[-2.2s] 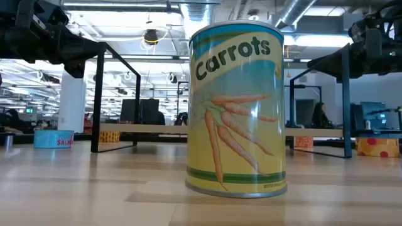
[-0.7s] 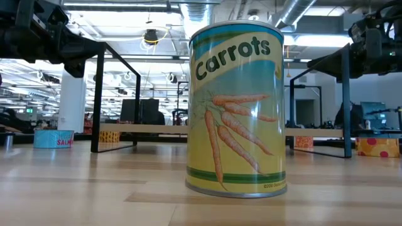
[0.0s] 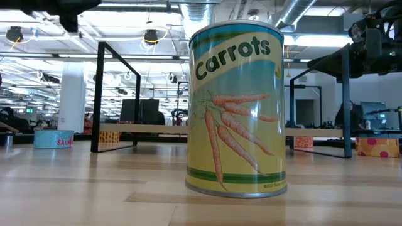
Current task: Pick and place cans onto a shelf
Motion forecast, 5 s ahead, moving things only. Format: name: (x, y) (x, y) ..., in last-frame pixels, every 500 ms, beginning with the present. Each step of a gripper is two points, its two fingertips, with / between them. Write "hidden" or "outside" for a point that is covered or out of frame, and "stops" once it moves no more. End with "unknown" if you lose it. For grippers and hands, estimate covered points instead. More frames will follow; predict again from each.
orange patterned can: (110, 134) (110, 134) (110, 134) (110, 134) (110, 134) (108, 134) (113, 120) (143, 74) (157, 75) (166, 89) (175, 104)
robot's left gripper: (102, 2)/(102, 2) (125, 28)/(125, 28) (119, 84)/(119, 84) (113, 113)/(113, 113) (112, 119)/(113, 120) (109, 127)/(109, 128) (112, 116)/(112, 116) (143, 65)/(143, 65) (178, 32)/(178, 32) (190, 78)/(190, 78) (181, 97)/(181, 97)

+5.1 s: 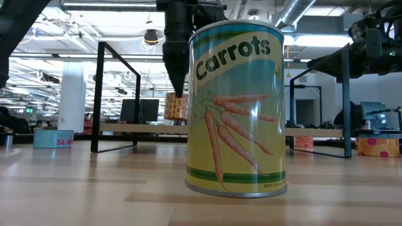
orange patterned can: (177, 107) (170, 114) (167, 113) (164, 113) stops
robot's left gripper: (178, 98)/(178, 98) (169, 106)/(169, 106) (168, 104)/(168, 103) (164, 104)/(164, 104) (178, 78)/(178, 77) (178, 21)/(178, 21) (147, 25)/(147, 25) (137, 24)/(137, 24) stops
robot's right gripper: (307, 67)/(306, 68) (307, 67)/(306, 68) (307, 67)/(306, 68) (307, 67)/(306, 68) (307, 67)/(306, 68) (307, 67)/(306, 68) (307, 67)/(306, 68) (307, 66)/(306, 67) (310, 44)/(309, 45) (318, 11)/(318, 11) outside

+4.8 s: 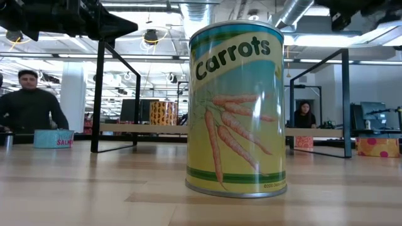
robot's left gripper: (137, 27)/(137, 27) (137, 28)/(137, 28) (137, 33)/(137, 33) (137, 34)/(137, 34) (137, 34)/(137, 34) (137, 34)/(137, 34) (137, 34)/(137, 34) (137, 35)/(137, 35) (138, 35)/(138, 35) (140, 41)/(140, 41) (141, 41)/(141, 41)
robot's right gripper: outside (350, 5)/(350, 5) outside outside outside outside outside (260, 17)/(260, 17) (224, 45)/(224, 45) (216, 70)/(217, 71) (215, 83)/(215, 83)

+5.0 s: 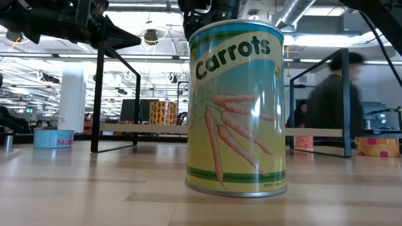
robot's right gripper: (215, 83)/(215, 83) (214, 85)/(214, 86) (214, 83)/(214, 83) (232, 86)/(232, 86) (229, 87)/(229, 87) (232, 77)/(232, 77) (230, 30)/(230, 30) outside outside (384, 118)/(384, 117) (365, 126)/(364, 120)

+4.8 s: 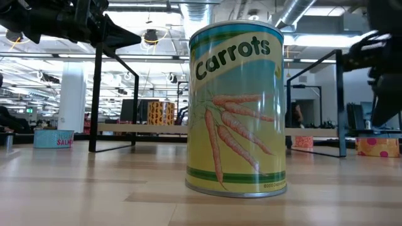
yellow can with red dots: (378, 147) (378, 147) (378, 147) (378, 147) (378, 147) (376, 147) (370, 146) (369, 145) (364, 135) (351, 122) hidden
robot's right gripper: (368, 125)/(366, 120) (371, 116)/(373, 114) (363, 108)/(365, 108) (362, 119)/(363, 119) (367, 130)/(369, 131) (370, 137)/(371, 137) (369, 137)/(370, 138) (372, 142)/(373, 142) (374, 130)/(374, 130) (350, 96)/(350, 96) (296, 43)/(296, 43)

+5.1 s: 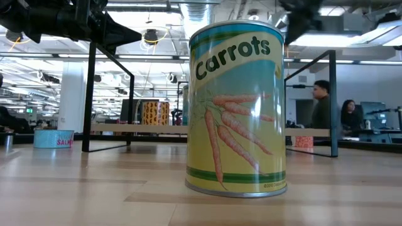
robot's right gripper: (283, 44)/(283, 44) (243, 80)/(243, 80) (241, 109)/(241, 109) (243, 112)/(244, 112) (239, 111)/(240, 111) (238, 104)/(239, 105) (226, 52)/(226, 52) (232, 11)/(232, 12) (235, 4)/(234, 5) (273, 6)/(269, 11) (288, 36)/(267, 46)

